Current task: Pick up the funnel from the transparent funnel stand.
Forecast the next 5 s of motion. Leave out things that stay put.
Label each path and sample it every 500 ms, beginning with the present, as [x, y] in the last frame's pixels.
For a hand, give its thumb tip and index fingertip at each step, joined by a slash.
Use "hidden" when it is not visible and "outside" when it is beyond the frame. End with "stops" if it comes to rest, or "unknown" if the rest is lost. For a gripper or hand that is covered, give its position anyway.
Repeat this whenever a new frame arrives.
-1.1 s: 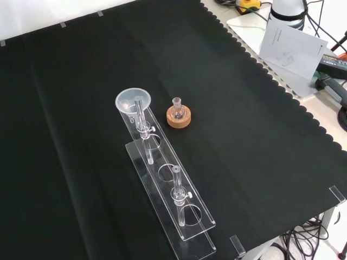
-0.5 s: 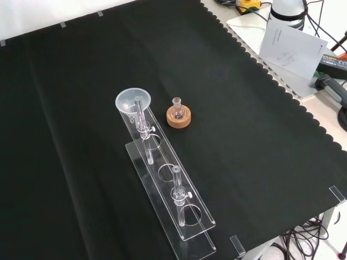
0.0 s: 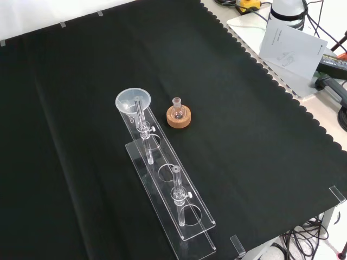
white robot hand: outside outside outside [159, 48]/[112, 43] [167, 70]/[115, 67] [169, 88]/[115, 88] [168, 97]/[113, 100] [165, 101]/[110, 106] [163, 104]/[108, 110] [162, 108]/[110, 114] [161, 106]/[113, 111]

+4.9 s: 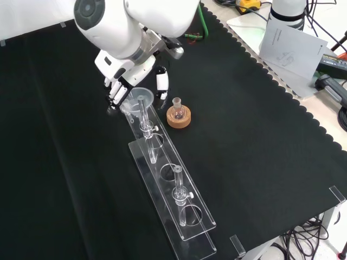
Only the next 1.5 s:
translucent plastic funnel: [137, 102] [141, 93] [145, 72] [149, 52]
white robot hand: [160, 108]/[112, 113] [164, 101]/[117, 101] [167, 82]/[119, 76] [170, 62]/[120, 51]

